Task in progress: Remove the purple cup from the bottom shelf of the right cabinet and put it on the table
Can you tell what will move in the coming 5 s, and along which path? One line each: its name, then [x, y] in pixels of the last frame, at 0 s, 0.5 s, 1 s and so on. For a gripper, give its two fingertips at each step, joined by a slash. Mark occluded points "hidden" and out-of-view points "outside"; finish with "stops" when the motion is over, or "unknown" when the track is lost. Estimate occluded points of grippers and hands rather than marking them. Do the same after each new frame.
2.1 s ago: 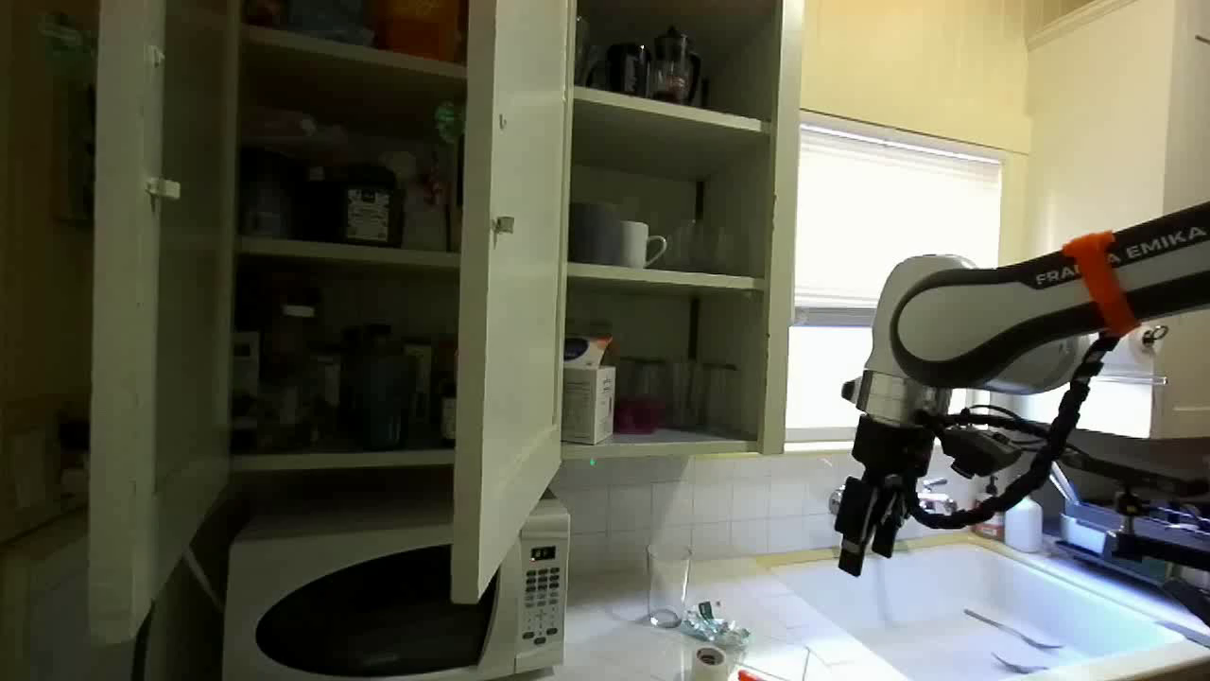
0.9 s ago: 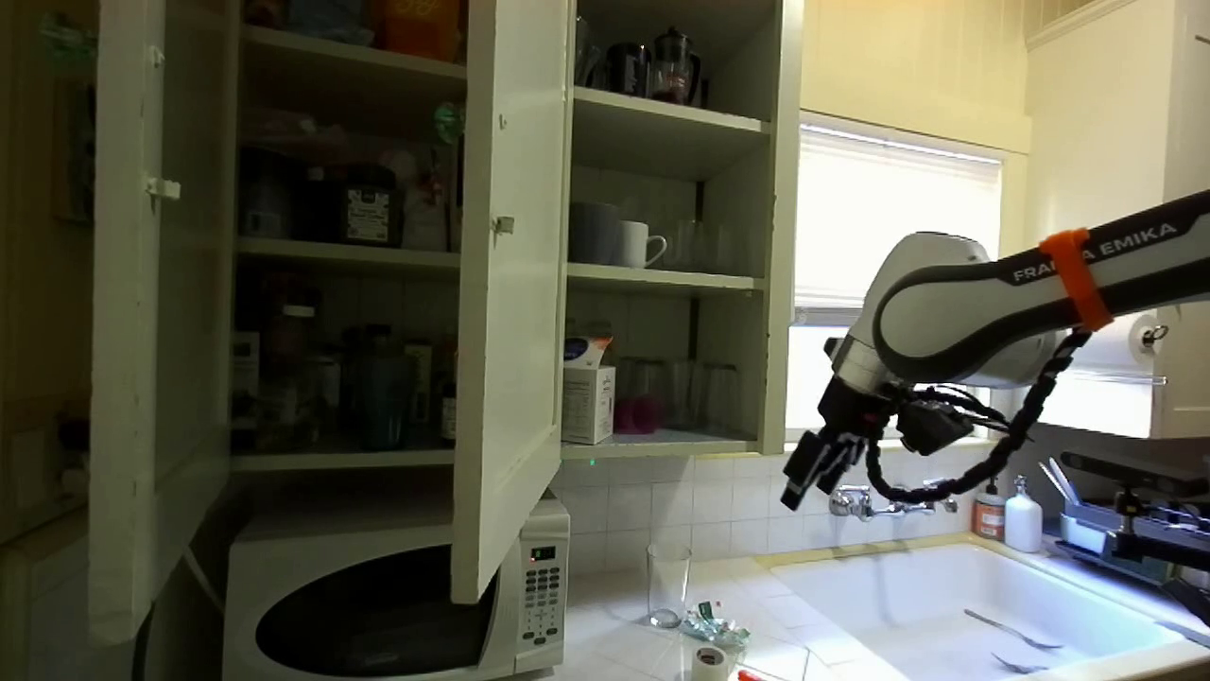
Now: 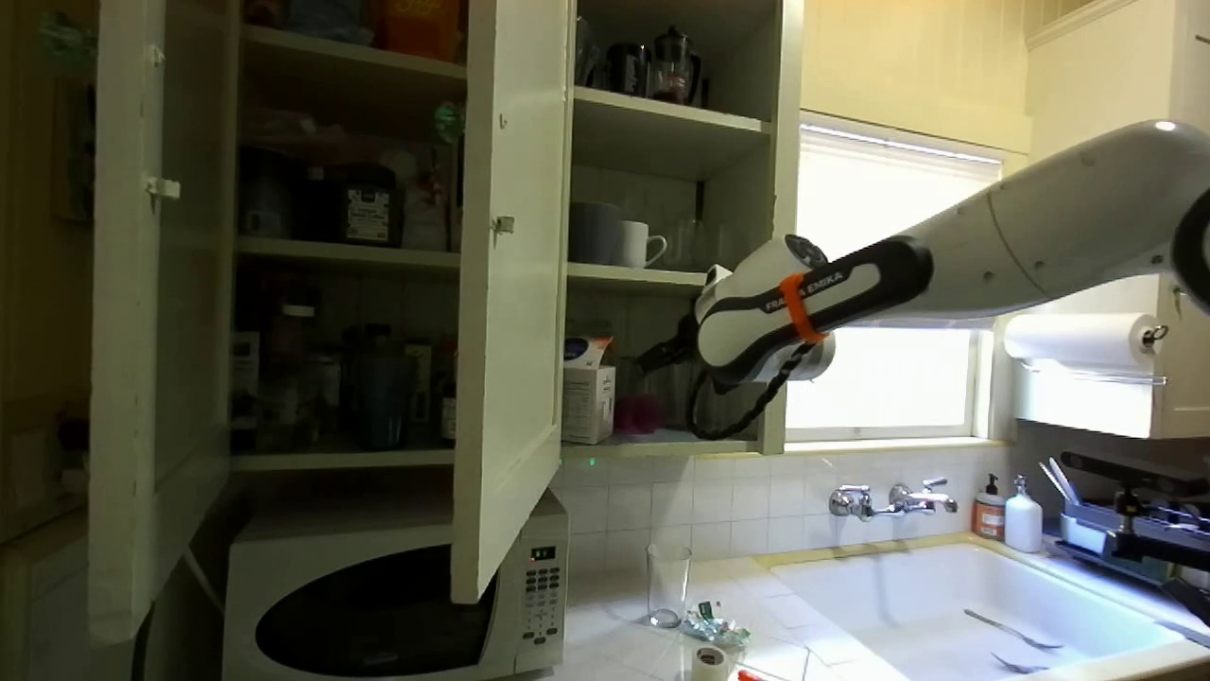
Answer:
gripper: [674, 360]/[640, 374] [660, 373]/[628, 390] [686, 382]/[656, 403] [688, 372]/[660, 397] [669, 384]/[643, 412] [651, 387]/[626, 416] [652, 388]/[628, 419] [646, 393]/[623, 423] [639, 396]/[621, 420] [646, 394]/[629, 419] [651, 396]/[635, 422]

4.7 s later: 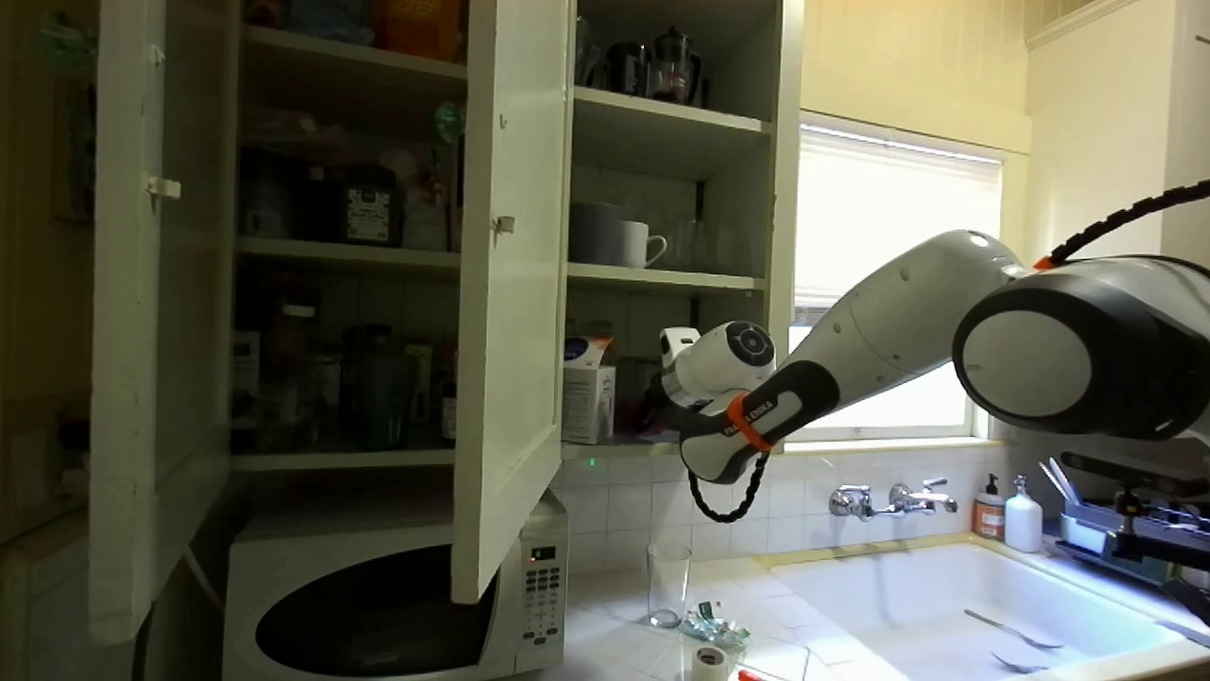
purple plastic cup: [641, 411] [653, 411] [673, 412] [688, 406] [701, 392] [766, 427] [832, 498] [825, 551] [814, 605] [814, 645] [828, 662]
gripper: [647, 396]/[630, 422] [656, 392]/[640, 420] [672, 391]/[658, 421] [702, 387]/[687, 414] [698, 366]/[682, 388] [766, 397]/[753, 424] [854, 474]/[847, 503] [858, 548]/[837, 564] [817, 588]/[782, 596] [824, 641]/[784, 640] [844, 662]/[802, 656]

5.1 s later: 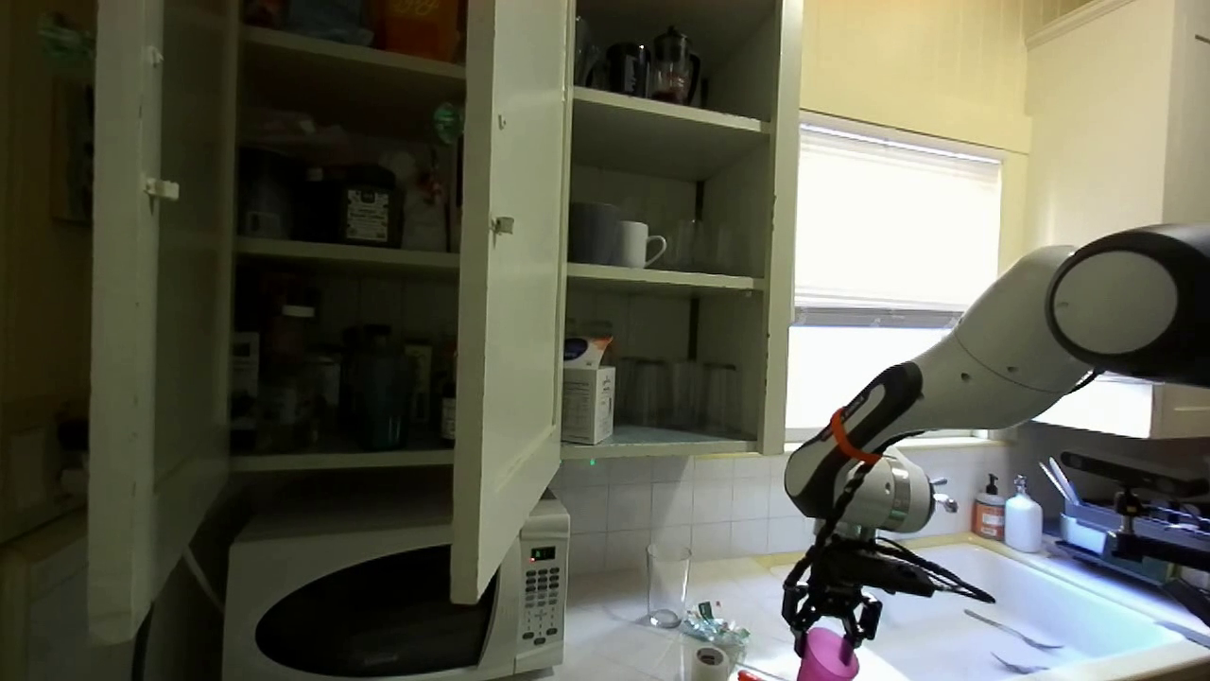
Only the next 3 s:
gripper: [843, 661]/[802, 655] [852, 658]/[811, 650] [851, 667]/[809, 657] [848, 655]/[805, 644] [842, 643]/[799, 631] [839, 656]/[796, 643] [850, 661]/[794, 645]

